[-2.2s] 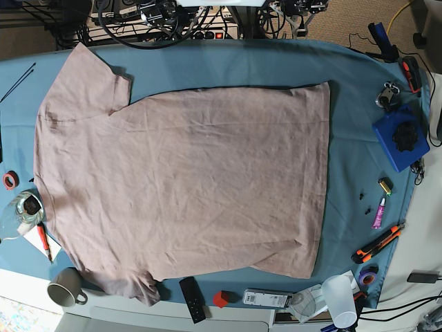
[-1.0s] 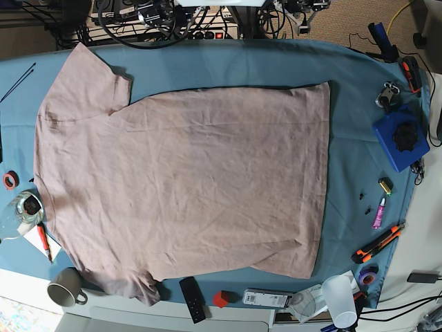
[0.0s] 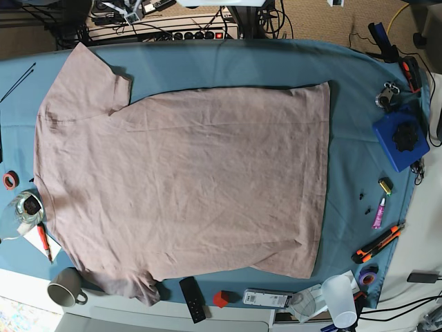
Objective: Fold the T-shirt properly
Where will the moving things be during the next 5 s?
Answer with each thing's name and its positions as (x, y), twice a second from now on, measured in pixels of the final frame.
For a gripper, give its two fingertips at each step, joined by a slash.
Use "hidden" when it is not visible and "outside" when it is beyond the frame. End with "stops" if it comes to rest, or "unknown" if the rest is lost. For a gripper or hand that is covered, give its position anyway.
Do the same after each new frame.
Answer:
robot's left gripper: outside outside (326, 23)/(326, 23) (331, 35)/(322, 33) (333, 36)/(321, 33) (333, 36)/(321, 33) (333, 36)/(321, 33) (335, 59)/(322, 56) (348, 97)/(325, 96) (340, 99)/(320, 101) (339, 98)/(322, 102)
robot's right gripper: outside (111, 3)/(111, 3) (80, 37)/(79, 37) (72, 49)/(57, 54) (69, 66)/(52, 69) (59, 67)/(47, 66) (78, 70)/(69, 67) (96, 72)/(89, 69) (96, 70)/(89, 67) stops

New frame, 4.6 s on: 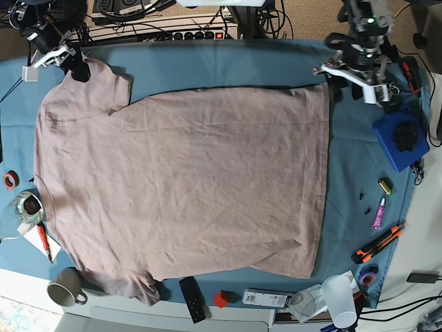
dusty pink T-shirt: (176, 181) (176, 181) (176, 181) (177, 176) (178, 172) (181, 162) (186, 143) (186, 141) (186, 146) (186, 152) (186, 161)
robot's left gripper: (352, 100)/(333, 104) (335, 102)/(318, 106) (323, 101)/(313, 102) (322, 106)/(321, 106) (319, 93)/(318, 93) (336, 76)/(335, 76) (349, 53)/(347, 53) (348, 59)/(347, 59) (333, 69)/(332, 69) (342, 74)/(341, 74) (349, 88)/(348, 89)
robot's right gripper: (96, 68)/(89, 66) (96, 68)/(89, 66) (94, 68)/(90, 66) (93, 73)/(93, 73) (89, 63)/(89, 62) (76, 44)/(76, 43) (71, 21)/(71, 21) (70, 41)/(70, 41) (64, 58)/(64, 58) (60, 70)/(60, 70) (57, 86)/(57, 86)

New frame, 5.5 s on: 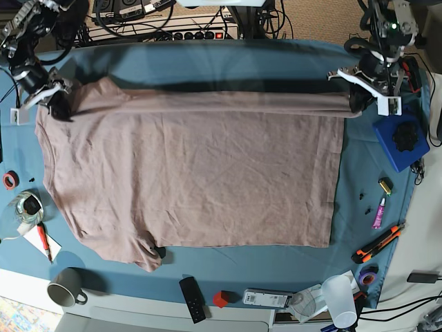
dusty pink T-shirt: (186, 169) (187, 174) (188, 176) (188, 177) (188, 179) stops
robot's left gripper: (358, 112)/(357, 112) (358, 129)/(356, 129) (343, 145)/(342, 145) (344, 156)/(342, 156) (343, 169)/(341, 169) (338, 176)/(336, 176) (338, 176)/(336, 176) (332, 188)/(331, 188) (331, 186)/(318, 183) (335, 196)/(320, 194) (347, 158)/(333, 158)
robot's right gripper: (72, 108)/(71, 108) (64, 121)/(63, 121) (68, 140)/(67, 140) (69, 158)/(69, 158) (73, 163)/(73, 163) (77, 165)/(77, 165) (78, 171)/(78, 171) (78, 172)/(77, 172) (79, 174)/(77, 173) (64, 188)/(59, 187) (30, 170)/(27, 168)

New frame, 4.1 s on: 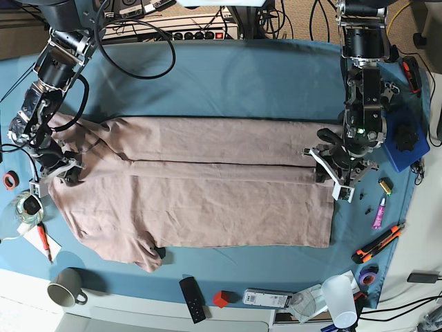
robot's left gripper: (332, 186)/(318, 183) (334, 187)/(320, 185) (355, 159)/(342, 159) (352, 147)/(338, 145) (349, 141)/(334, 139) (348, 135)/(334, 134) (348, 135)/(334, 134) (354, 143)/(339, 141) (352, 152)/(338, 152) (338, 141)/(326, 143) (328, 143)/(325, 143)
robot's right gripper: (80, 175)/(76, 174) (66, 182)/(62, 181) (19, 164)/(16, 162) (9, 153)/(3, 149) (28, 143)/(22, 138) (49, 131)/(43, 126) (60, 137)/(54, 132) (67, 139)/(60, 135) (67, 138)/(60, 134) (67, 138)/(60, 134) (67, 135)/(66, 135)

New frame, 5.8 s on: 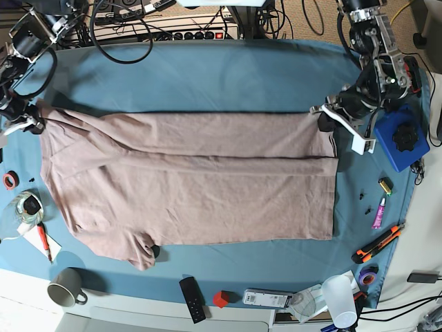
dusty pink T-shirt: (183, 178) (185, 162) (188, 147) (192, 141) (195, 137) (195, 135) (195, 135) (195, 135) (196, 135) (197, 135) (200, 133)
robot's left gripper: (323, 132)/(322, 132) (327, 118)/(326, 118) (338, 99)/(336, 99) (356, 91)/(354, 91) (353, 91)/(351, 91) (361, 96)/(346, 94) (365, 122)/(350, 119) (325, 118)/(309, 113) (324, 120)/(308, 115) stops
robot's right gripper: (47, 126)/(46, 126) (32, 123)/(31, 122) (42, 99)/(41, 98) (41, 93)/(41, 93) (44, 88)/(44, 88) (47, 107)/(44, 106) (40, 146)/(36, 144) (58, 198)/(48, 198) (81, 179)/(72, 178) (84, 169)/(83, 168) (87, 139)/(86, 139)

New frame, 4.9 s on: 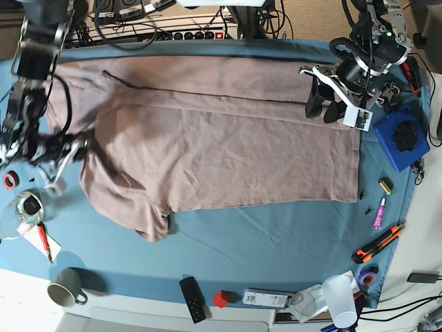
robot's left gripper: (324, 122)/(308, 118) (324, 123)/(308, 118) (325, 124)/(308, 119) (323, 124)/(307, 119) (324, 124)/(307, 119) (324, 124)/(307, 119) (318, 141)/(317, 141) (332, 170)/(321, 167) (348, 194)/(336, 193) (360, 200)/(348, 201) (346, 192)/(337, 193)
robot's right gripper: (84, 150)/(83, 151) (72, 122)/(71, 123) (70, 125)/(63, 127) (63, 165)/(53, 164) (108, 173)/(98, 172) (121, 170)/(120, 170) (108, 189)/(107, 189) (105, 198)/(103, 198) (103, 194)/(102, 194) stops

